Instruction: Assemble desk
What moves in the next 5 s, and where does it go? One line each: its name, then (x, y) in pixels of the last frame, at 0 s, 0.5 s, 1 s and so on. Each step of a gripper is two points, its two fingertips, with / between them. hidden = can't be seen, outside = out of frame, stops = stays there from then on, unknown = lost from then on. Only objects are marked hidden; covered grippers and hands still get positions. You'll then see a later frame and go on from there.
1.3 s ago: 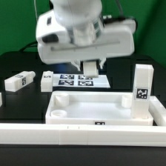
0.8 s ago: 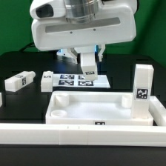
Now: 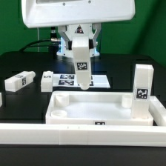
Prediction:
white desk leg: (82, 62) (79, 65) (75, 68) (72, 71) (66, 76) (63, 80) (61, 83) (60, 84) (60, 86) (59, 86) (58, 86)
white desk top: (100, 109) (100, 109) (100, 109) (100, 109) (100, 109) (100, 109) (100, 109) (100, 109) (99, 109) (98, 108) (95, 109)
white desk leg: (142, 92) (142, 92) (142, 92) (142, 92) (142, 92) (142, 92) (142, 92) (142, 92) (141, 92) (140, 91) (137, 91)
gripper: (73, 50)/(88, 49) (66, 52)/(82, 52) (66, 51)/(82, 51) (65, 53)/(81, 53) (57, 59)/(73, 59) (56, 62)/(72, 62) (53, 63)/(69, 64) (52, 65)/(68, 66) (52, 68)/(68, 69) (52, 68)/(68, 70) (45, 68)/(71, 71)

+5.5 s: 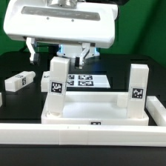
white desk leg: (58, 86) (58, 86) (58, 86) (58, 86) (58, 86) (58, 86) (59, 86) (62, 87) (68, 87) stops
white desk top: (95, 109) (95, 109) (95, 109) (95, 109) (96, 109) (100, 109) (101, 109) (106, 110) (110, 110) stops
white desk leg: (137, 91) (137, 91) (137, 91) (137, 91) (138, 91) (142, 91) (144, 91) (150, 94) (154, 94) stops
gripper: (39, 64)/(74, 68) (37, 58)/(72, 61) (43, 63)/(78, 62) (43, 66)/(79, 64) (40, 69)/(74, 68) (50, 70)/(65, 70) (50, 70)/(65, 70) (53, 70)/(65, 71) (64, 70)/(69, 73) (64, 70)/(74, 73) (58, 70)/(86, 72)

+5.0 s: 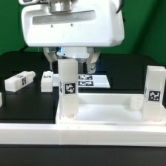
gripper: (58, 70)/(86, 72) (54, 71)/(89, 70) (52, 73)/(86, 70) (61, 72)/(76, 71) (60, 72)/(75, 71) (61, 72)/(73, 73) (66, 71)/(73, 74) (61, 71)/(77, 75) (54, 74)/(86, 75) (52, 75)/(87, 74) (50, 75)/(85, 74)

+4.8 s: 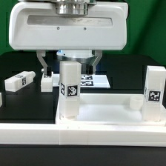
gripper: (51, 75)/(86, 74) (58, 75)/(78, 74) (59, 75)/(75, 75) (60, 75)/(74, 76) (65, 74)/(74, 77) (58, 73)/(81, 78) (53, 75)/(88, 77) (52, 77)/(88, 77) (55, 78)/(83, 76) (62, 78)/(77, 77) (60, 77)/(76, 78)

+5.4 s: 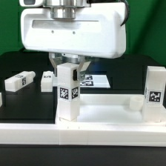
gripper: (63, 77)/(75, 79) (66, 77)/(73, 80) (59, 76)/(80, 81) (53, 77)/(86, 80) (51, 78)/(87, 78) (51, 80)/(84, 78) (61, 80)/(75, 79) (60, 79)/(76, 80) (63, 79)/(74, 81) (66, 78)/(72, 82) (61, 78)/(77, 83)

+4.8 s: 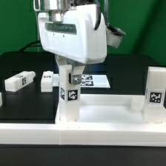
gripper: (65, 79)/(73, 82) (55, 78)/(84, 82) (51, 80)/(87, 80) (51, 81)/(85, 79) (59, 81)/(75, 80) (59, 80)/(75, 80) (60, 80)/(74, 81) (65, 79)/(74, 82) (66, 79)/(75, 83) (55, 78)/(81, 83) (53, 80)/(87, 81)

